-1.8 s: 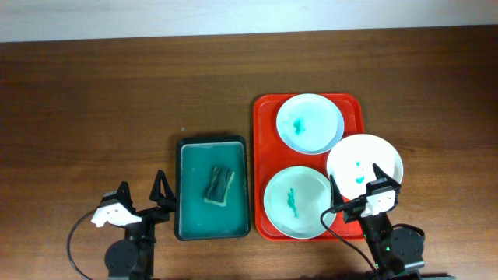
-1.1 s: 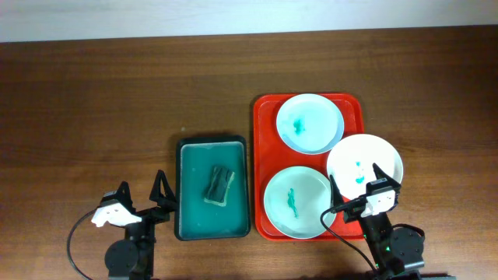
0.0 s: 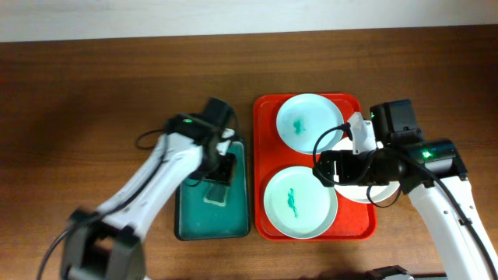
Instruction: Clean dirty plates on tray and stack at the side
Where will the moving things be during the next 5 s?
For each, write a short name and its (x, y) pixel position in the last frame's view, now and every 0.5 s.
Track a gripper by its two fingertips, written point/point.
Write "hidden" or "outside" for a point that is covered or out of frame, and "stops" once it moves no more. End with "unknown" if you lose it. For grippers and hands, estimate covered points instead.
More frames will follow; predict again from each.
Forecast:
green sponge: (219, 186) (220, 182) hidden hidden (224, 168) (255, 153) (270, 172) (277, 184) (279, 191) (261, 179) (230, 177)
pale green plate: (300, 202) (300, 202) (300, 202) (300, 202) (300, 200) (297, 190) stops
robot's left gripper: (206, 174)/(227, 177) (221, 173)/(224, 174) (216, 194)/(216, 194) (213, 163)/(230, 166) (221, 163)/(221, 163) (247, 154)/(247, 154) (294, 189)/(294, 189) (297, 183)/(297, 183) (273, 194)/(273, 194) (298, 186)/(298, 186) (234, 145)/(234, 145)
robot's right gripper: (314, 171)/(350, 170) (325, 178)/(354, 176) (348, 186)/(365, 190) (337, 200)/(354, 206) (335, 200)/(346, 203) (330, 198)/(330, 198) stops

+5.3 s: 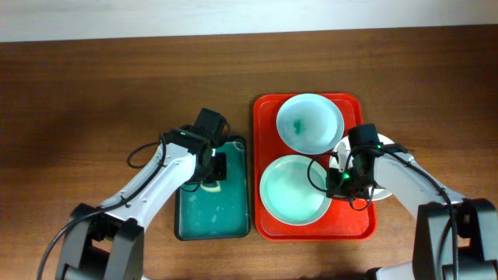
pale green plate: (296, 190) (296, 170) (234, 165) (234, 160) (233, 156) (233, 163) (382, 129) (442, 167) (437, 168) stops
white plate: (366, 166) (366, 166) (366, 166) (366, 166) (366, 166) (366, 166) (366, 166) (366, 166) (365, 164) (357, 161) (320, 181)
robot's left gripper: (210, 175)/(210, 175) (188, 151)/(216, 147) (140, 149)/(173, 138) (134, 153)/(170, 139) (133, 153)/(170, 139) (133, 153)/(171, 139) (132, 154)/(171, 140) (132, 156)/(171, 142) (131, 156)/(172, 142) (131, 156)/(172, 142) (179, 162)/(214, 162)
robot's right gripper: (328, 195)/(328, 195) (332, 171)/(332, 171) (270, 158)/(271, 158) (267, 148)/(267, 148) (265, 147)/(265, 147) (268, 158)/(268, 158) (472, 161)/(472, 162) (448, 176)/(458, 187) (396, 149)/(412, 157) (399, 171)/(399, 171) (336, 197)/(345, 199)

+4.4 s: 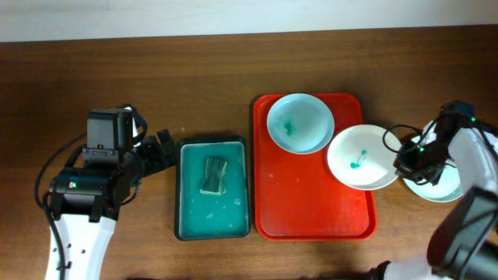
green sponge: (214, 177) (214, 177) (214, 177) (212, 178) (209, 181) (239, 181) (269, 181) (294, 180) (296, 177) (295, 178) (292, 183)
white plate: (365, 157) (328, 177) (298, 193) (298, 193) (298, 193) (297, 192) stops
robot's left gripper: (131, 156)/(172, 142) (171, 160)/(210, 159) (202, 177)/(220, 178) (207, 160)/(226, 161) (199, 163)/(219, 164) (209, 184)/(209, 184) (212, 159)/(212, 159) (298, 185)/(298, 185) (272, 176)/(272, 176) (309, 174)/(309, 174) (265, 182)/(265, 182)
robot's right gripper: (395, 173)/(396, 173) (331, 200)/(336, 202) (345, 166)/(356, 167) (345, 167)/(356, 168) (349, 174)/(360, 175) (336, 189)/(348, 191) (325, 191)/(334, 192) (329, 195)/(329, 195) stops

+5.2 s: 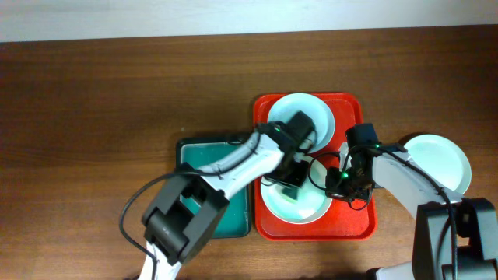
green sponge: (291, 185) (266, 179) (214, 178) (216, 178) (216, 178) hidden hidden hidden (216, 178) stops
white plate: (296, 189) (297, 189) (295, 186) (276, 167) (227, 163) (225, 156) (225, 153) (227, 151) (232, 158) (337, 163) (435, 166)
robot's left gripper: (291, 183)/(291, 183) (269, 172)/(269, 172) (209, 175)/(219, 176) (144, 148)/(184, 137) (133, 159)/(177, 147) stops
robot's right gripper: (330, 196)/(330, 196) (330, 196)/(330, 196) (330, 197)/(330, 197) (302, 158)/(302, 158) (262, 152)/(262, 152) (260, 151)/(260, 151) (258, 149)/(259, 149) (257, 148)/(258, 148) (263, 155)/(263, 155) (461, 163)/(461, 163) (449, 167)/(458, 181)

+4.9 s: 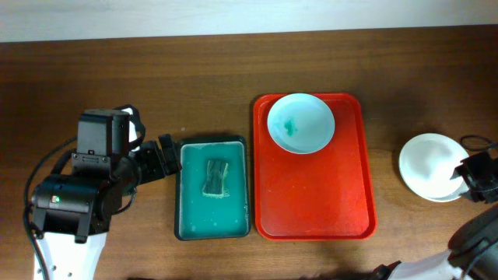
green sponge: (216, 178) (216, 178) (216, 178) (216, 178) (216, 179) (214, 181) (212, 182) (218, 183) (251, 181) (284, 180) (301, 178)
light blue plate: (301, 124) (301, 124) (315, 148) (308, 185) (307, 187) (307, 187) (307, 187) (306, 187) (304, 184) (301, 181) (299, 179)
robot's left gripper: (133, 159)/(177, 147) (133, 160)/(177, 147) (133, 159)/(177, 147) (133, 159)/(177, 146) (201, 185)/(215, 185) (205, 174)/(225, 175) (194, 169)/(223, 173) (212, 174)/(212, 174) (283, 153)/(283, 153) (271, 172)/(271, 172) (308, 188)/(308, 188)
robot's right gripper: (451, 180)/(459, 193) (329, 107)/(349, 106) (351, 149)/(352, 149) (341, 191)/(346, 192) (345, 173)/(355, 174) (345, 173)/(355, 174) (345, 175)/(356, 177) (341, 181)/(351, 184) (333, 190)/(333, 190) stops

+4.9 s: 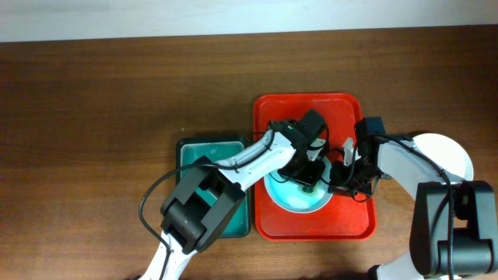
green sponge: (311, 178) (259, 177) (207, 175) (206, 178) (206, 181) hidden hidden hidden (205, 181) stops
light blue plate: (300, 179) (299, 179) (298, 180) (265, 169) (232, 158) (226, 156) (227, 155) (264, 155) (447, 155) (442, 160) (438, 166)
robot's left gripper: (311, 186)/(311, 186) (268, 174)/(268, 174) (206, 176)/(206, 176) (161, 150)/(203, 143) (136, 152)/(181, 142) stops
robot's right gripper: (330, 192)/(330, 192) (329, 192)/(329, 192) (329, 192)/(329, 193) (334, 182)/(334, 182) (258, 155)/(259, 155) (260, 156)/(260, 156) (260, 151)/(261, 151) (274, 156)/(275, 156) (473, 183)/(473, 183) (361, 138)/(389, 142) (357, 152)/(406, 140)

